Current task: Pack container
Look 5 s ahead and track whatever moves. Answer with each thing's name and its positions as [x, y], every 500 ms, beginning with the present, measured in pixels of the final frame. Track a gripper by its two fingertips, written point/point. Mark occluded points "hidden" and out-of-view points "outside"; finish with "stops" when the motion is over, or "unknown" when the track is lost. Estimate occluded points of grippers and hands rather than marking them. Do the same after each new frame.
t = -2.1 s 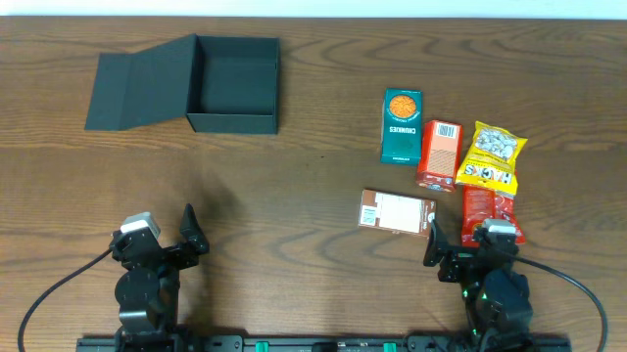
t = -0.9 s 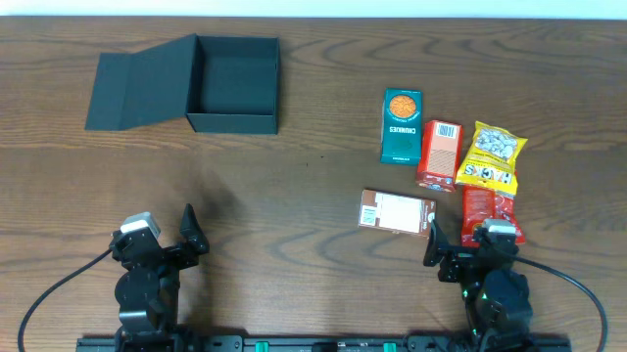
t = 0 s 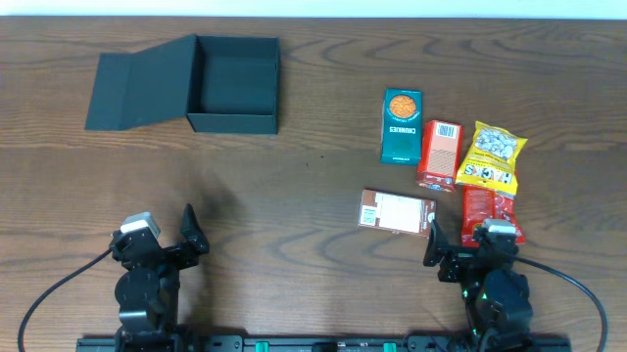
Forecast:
dark green box with hinged lid: [188, 85] [188, 85] [188, 85] [189, 87] [190, 94] [192, 101] [197, 108] [213, 119] [229, 129] [241, 137] [241, 137]
robot's left gripper: [141, 219]/[187, 206] [199, 219]/[219, 205] [192, 207]/[213, 190] [185, 162]/[213, 134] [218, 81]/[255, 61] [234, 107]/[270, 86] [234, 138]/[271, 119] [256, 151]/[300, 154] [267, 160]/[302, 179] [251, 137]/[293, 126] [230, 170]/[266, 142]

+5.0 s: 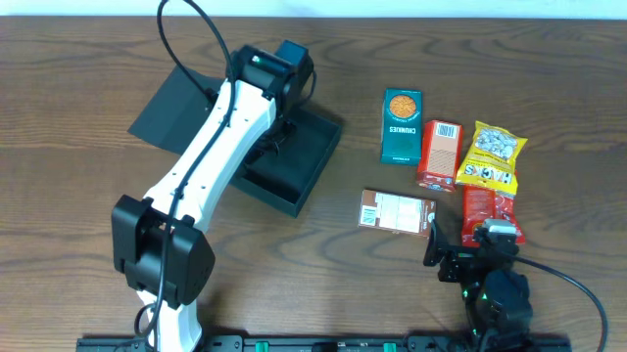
dark green box with hinged lid: [241, 137] [241, 137] [241, 137] [241, 137] [247, 132] [271, 120] [288, 126] [286, 127] [286, 126] [285, 123] [284, 121]
robot's left gripper: [230, 169]/[266, 141] [226, 192]/[260, 161] [220, 193]/[247, 157] [227, 189]/[250, 170] [217, 167]/[243, 161] [225, 141]/[256, 151] [234, 137]/[262, 156] [228, 122]/[249, 146] [237, 100]/[257, 133] [237, 92]/[268, 123] [230, 150]/[267, 146]

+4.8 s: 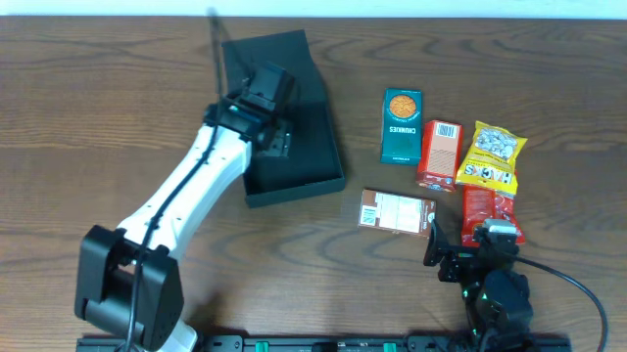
dark green box with hinged lid: [284, 121] [284, 121] [286, 120] [296, 125] stops
robot's left gripper: [234, 130]/[274, 137] [232, 166]/[264, 158] [242, 163]/[254, 161] [246, 157]/[250, 158] [248, 156]/[250, 156] [250, 160]/[251, 160] [243, 165]/[258, 164] [237, 136]/[264, 136] [226, 91]/[258, 91] [217, 69]/[256, 68] [217, 69]/[258, 67]
robot's right gripper: [436, 222]/[485, 226] [436, 222]/[485, 226] [436, 222]/[485, 226] [436, 222]/[485, 226] [436, 222]/[485, 226] [436, 222]/[485, 226] [436, 222]/[485, 226] [436, 222]/[485, 226] [436, 222]/[485, 226] [436, 222]/[485, 226] [471, 187]/[495, 202]

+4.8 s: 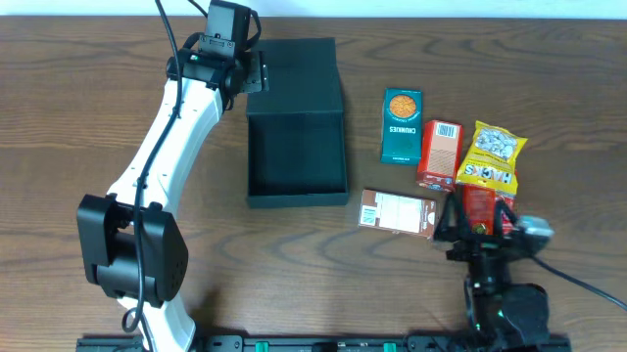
teal Chunkies cookie box: [402, 126] [402, 126] [402, 126] [402, 126] [402, 126] [402, 126] [402, 126] [400, 126] [397, 126] [391, 125] [386, 125]
robot's left gripper: [217, 71]/[257, 69] [218, 64]/[258, 62] [210, 57]/[251, 54] [191, 69]/[230, 64] [179, 72]/[219, 66] [178, 74]/[218, 68] stops
robot's right gripper: [456, 192]/[498, 200] [486, 183]/[502, 199] [477, 125]/[514, 147] [419, 53]/[464, 67] [395, 83]/[436, 94] [380, 115]/[420, 121] [383, 119]/[424, 126] [381, 126]/[421, 132] [372, 131]/[412, 133] [375, 136]/[406, 135] [374, 126]/[404, 126]

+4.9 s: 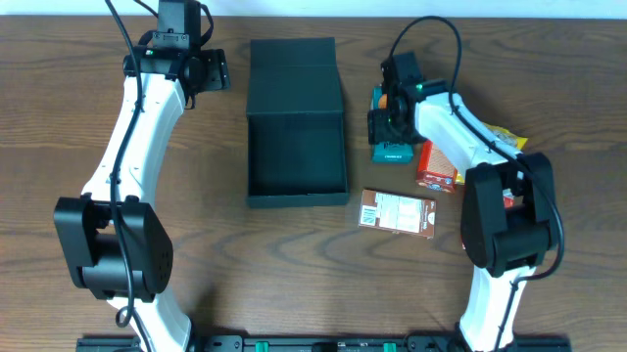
teal Chunkies cookie box: [392, 124] [360, 131] [328, 137] [324, 147] [317, 156] [307, 163] [310, 164] [313, 164] [316, 164] stops
robot's left gripper: [175, 76]/[216, 71] [162, 76]/[203, 71] [145, 81]/[186, 74] [145, 81]/[186, 75] [145, 81]/[186, 75] [147, 82]/[188, 75] [148, 82]/[188, 75] [148, 84]/[188, 77] stops
robot's right gripper: [375, 134]/[405, 133] [359, 120]/[387, 119] [315, 149]/[343, 143] [310, 163]/[339, 159] [302, 168]/[332, 165] [296, 158]/[338, 155] [296, 149]/[296, 149] [284, 164]/[284, 164] [294, 171]/[294, 171] [295, 170]/[295, 170] [382, 104]/[382, 104]

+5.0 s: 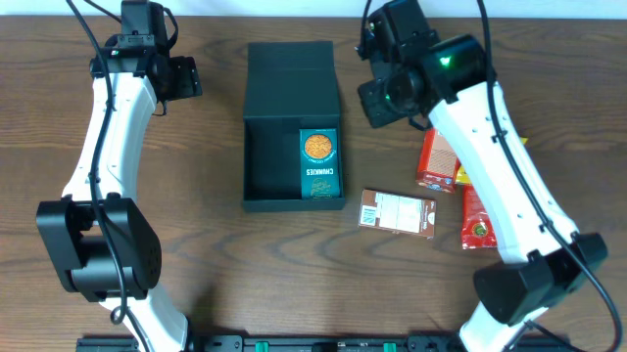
robot's right gripper: [382, 104]/[382, 104] [406, 122]/[406, 122] [410, 202]/[411, 202] [391, 226]/[408, 206] [383, 220]/[402, 182] [395, 224]/[405, 191] [398, 235]/[404, 197] [395, 231]/[401, 193] [394, 233]/[400, 198] [391, 234]/[395, 200] [386, 235]/[389, 200]

